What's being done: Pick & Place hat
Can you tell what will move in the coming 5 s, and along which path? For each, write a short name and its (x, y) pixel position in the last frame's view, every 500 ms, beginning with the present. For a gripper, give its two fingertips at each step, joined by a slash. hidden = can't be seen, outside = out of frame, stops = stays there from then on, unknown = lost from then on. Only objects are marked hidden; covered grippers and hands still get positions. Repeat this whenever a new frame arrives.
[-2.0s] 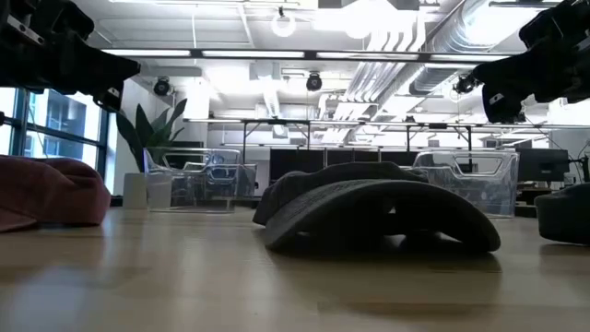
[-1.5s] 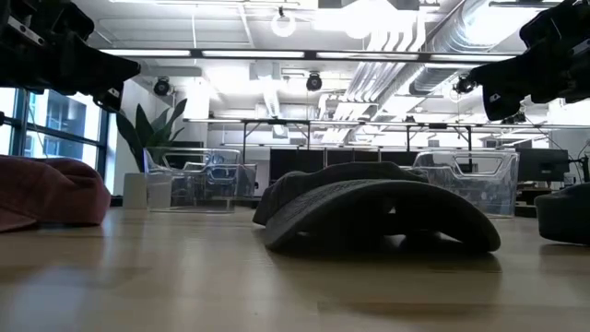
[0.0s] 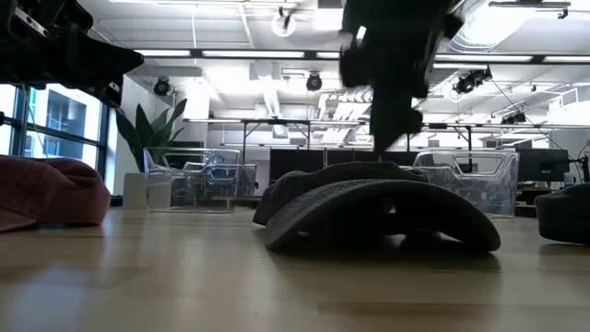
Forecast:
dark gray baseball cap: (372, 209) (379, 209) (357, 217) (318, 164) (315, 149) (305, 144) (298, 100) (290, 107) (283, 115) (328, 117) (387, 119)
robot's left gripper: (142, 64)/(142, 64) (140, 62)/(140, 62) (130, 11)/(130, 11) outside (294, 91)/(290, 73) (300, 104)/(287, 72) outside outside outside outside outside
robot's right gripper: (375, 143)/(378, 161) (399, 192)/(401, 206) (384, 153)/(383, 156) (344, 37)/(344, 37) (337, 40)/(337, 40) (338, 31)/(338, 32) outside outside/(348, 20) outside/(357, 7) outside/(361, 16) outside

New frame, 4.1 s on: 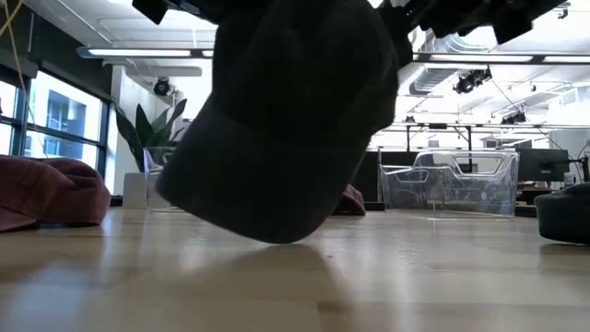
dark gray baseball cap: (281, 116) (340, 118) (399, 119) (443, 120) (402, 110) (327, 59) (272, 26) (242, 78) (212, 130) (211, 148) (219, 150)
robot's left gripper: outside outside outside (346, 13)/outside outside outside outside (251, 7)/(251, 7) (237, 86)/(237, 86) (235, 118)/(235, 118) (243, 116)/(243, 116)
robot's right gripper: outside/(351, 23) outside/(363, 2) outside outside outside outside outside outside outside outside outside

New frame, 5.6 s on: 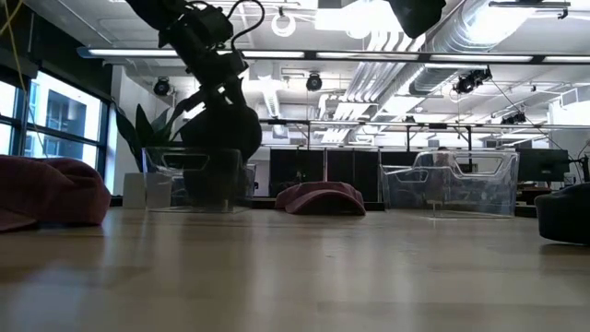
robot's left gripper: (248, 112)/(239, 119) (235, 107)/(234, 110) (230, 105)/(234, 105) (228, 132)/(233, 132) (230, 109)/(229, 110) (226, 115)/(226, 115) (222, 128)/(219, 129) (209, 121)/(203, 125) (229, 79)/(230, 72) (248, 63)/(247, 60) (256, 73)/(256, 71)
robot's right gripper: outside outside outside (390, 7)/(377, 22) (390, 7)/(376, 24) (391, 8)/(376, 25) (393, 6)/(377, 23) (397, 2)/(380, 20) (361, 45)/(354, 55) (340, 84)/(339, 91) (335, 170)/(332, 161)

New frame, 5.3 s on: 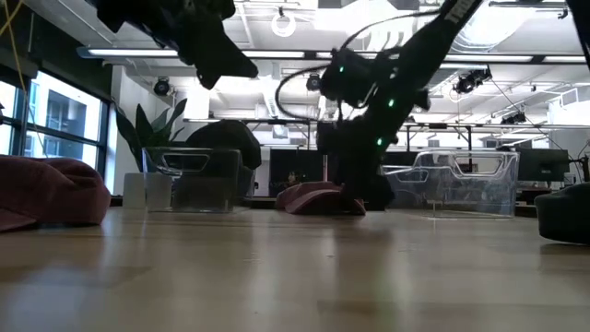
maroon baseball cap: (321, 199) (315, 195) (327, 165) (357, 122) (364, 118) (363, 116) (362, 110) (359, 73) (361, 70) (366, 102) (371, 135)
robot's left gripper: (256, 72)/(256, 71) (255, 67)/(254, 65) (275, 56)/(275, 55) (312, 31)/(312, 28) (331, 101)/(333, 76) (353, 95)/(353, 70) (355, 76)/(354, 74) (324, 68)/(324, 68) (317, 87)/(317, 87) (329, 123)/(329, 123) (324, 136)/(324, 136)
robot's right gripper: (340, 200)/(336, 184) (333, 193)/(333, 188) (340, 151)/(340, 151) (398, 91)/(399, 91) (400, 90)/(400, 89) (396, 90)/(396, 89) (392, 92)/(393, 90) (417, 142)/(408, 139) outside (403, 65)/(396, 84) (404, 81)/(387, 103)

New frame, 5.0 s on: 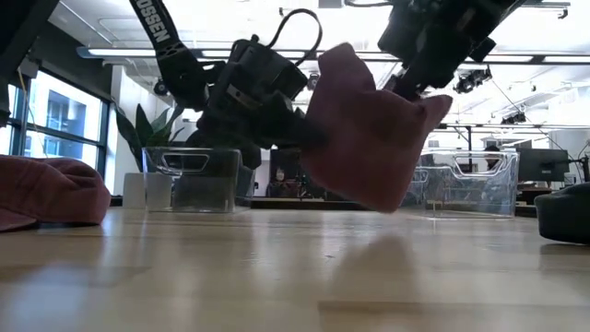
maroon baseball cap: (371, 135) (385, 111) (387, 116) (387, 118) (386, 118) (412, 110) (426, 73) (424, 103) (422, 143) (419, 160) (418, 162)
robot's left gripper: (324, 136)/(324, 136) (323, 161)/(323, 161) (324, 165)/(324, 165) (325, 165)/(325, 165) (327, 162)/(327, 162) (341, 148)/(336, 148) (307, 117)/(293, 113) (305, 84)/(292, 77) (310, 108)/(296, 100) (316, 103)/(302, 95) (319, 103)/(308, 96)
robot's right gripper: (404, 81)/(387, 103) outside outside outside/(439, 23) (455, 87)/(424, 83) (453, 72)/(449, 73) (442, 20)/(441, 20) (421, 56)/(421, 55) (420, 121)/(419, 120) (416, 125)/(414, 121) (422, 102)/(425, 91)

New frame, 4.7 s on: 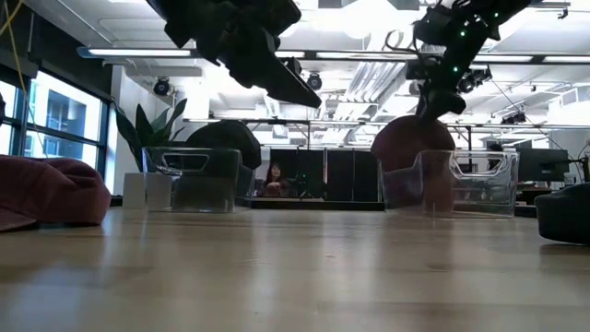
black baseball cap: (568, 214) (568, 214) (568, 214) (571, 215) (575, 217) (576, 218) (577, 218) (578, 218) hidden (586, 217) (583, 221)
robot's left gripper: (317, 103)/(303, 94) (311, 105)/(301, 102) (308, 106)/(297, 98) (312, 88)/(297, 74) (313, 86)/(298, 72) (315, 87)/(302, 74) (315, 89)/(304, 73) (314, 90)/(306, 72) (315, 95)/(311, 81) stops
robot's right gripper: (420, 126)/(417, 119) (418, 99)/(419, 93) outside/(586, 121) outside outside (588, 131)/(586, 133) outside outside outside outside (523, 123)/(517, 129)

